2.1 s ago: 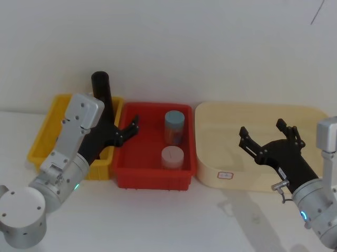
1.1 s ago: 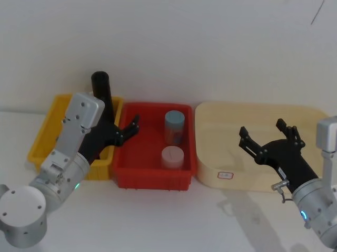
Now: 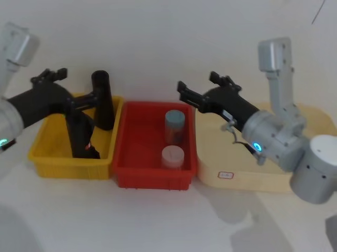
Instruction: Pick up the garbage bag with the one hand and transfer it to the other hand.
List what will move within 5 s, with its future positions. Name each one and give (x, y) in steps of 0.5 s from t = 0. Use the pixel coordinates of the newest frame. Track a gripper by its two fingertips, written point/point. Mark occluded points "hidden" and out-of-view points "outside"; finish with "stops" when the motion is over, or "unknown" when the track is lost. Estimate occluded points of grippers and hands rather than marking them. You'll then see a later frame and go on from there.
left gripper: (98, 94)/(65, 73) (72, 125)/(42, 103) (70, 135)/(39, 118) (73, 138)/(47, 122) (87, 135)/(62, 120) (98, 131)/(75, 119) (98, 130)/(80, 120) (96, 129)/(84, 121) stops
right gripper: (181, 85)/(213, 75) (154, 86)/(185, 76) (147, 95)/(177, 86) (144, 99)/(174, 91) (141, 102)/(170, 94) (138, 104)/(166, 96) (142, 118)/(170, 109) (152, 141)/(178, 130) (156, 156)/(182, 144) (159, 160)/(183, 147) (161, 161)/(182, 149)

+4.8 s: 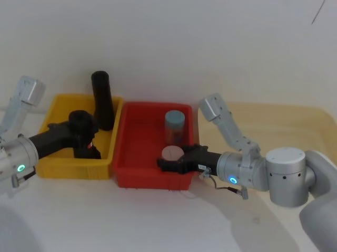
black garbage bag roll: (84, 137) (84, 137) (96, 110) (108, 83) (129, 59) (185, 44) (233, 38) (257, 39) (263, 41) stops
pink-lidded toothpick jar: (172, 161) (173, 160) (186, 140) (199, 120) (219, 105) (266, 108) (278, 131) (271, 147) stops
left gripper: (96, 129)/(84, 121) (96, 129)/(84, 121) (108, 99)/(95, 91) (120, 70)/(106, 60) (141, 43)/(126, 33) (198, 26)/(184, 17) (247, 20)/(233, 11) (273, 21)/(258, 12) (280, 23)/(265, 13) (282, 23)/(266, 13) (282, 24)/(267, 14)
right gripper: (160, 162)/(184, 149) (163, 160)/(179, 151) (177, 139)/(194, 129) (190, 117)/(209, 107) (210, 100)/(231, 90) (254, 101)/(279, 94) (288, 110)/(321, 104) (299, 114)/(336, 108) (290, 101)/(330, 93) (270, 84)/(311, 71) (250, 70)/(290, 54)

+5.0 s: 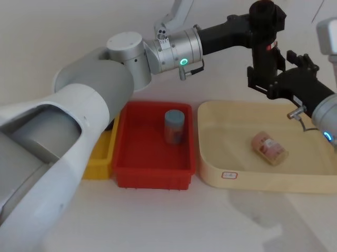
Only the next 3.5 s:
black garbage bag roll: (265, 41) (265, 41) (265, 41) (265, 41) (266, 41) (273, 45) (294, 72) (291, 124)
pink-lidded toothpick jar: (270, 148) (270, 148) (270, 148) (269, 149) (269, 149) (269, 149) (269, 149) (259, 152)
left gripper: (282, 24)/(267, 14) (282, 24)/(267, 14) (282, 24)/(267, 14) (282, 24)/(267, 14) (283, 25)/(266, 14) (287, 29)/(265, 13) stops
right gripper: (250, 70)/(290, 54) (243, 65)/(280, 50) (245, 60)/(281, 46) (251, 55)/(275, 48) (252, 54)/(275, 47) (259, 59)/(282, 51) (279, 86)/(301, 79) (281, 101)/(311, 96)

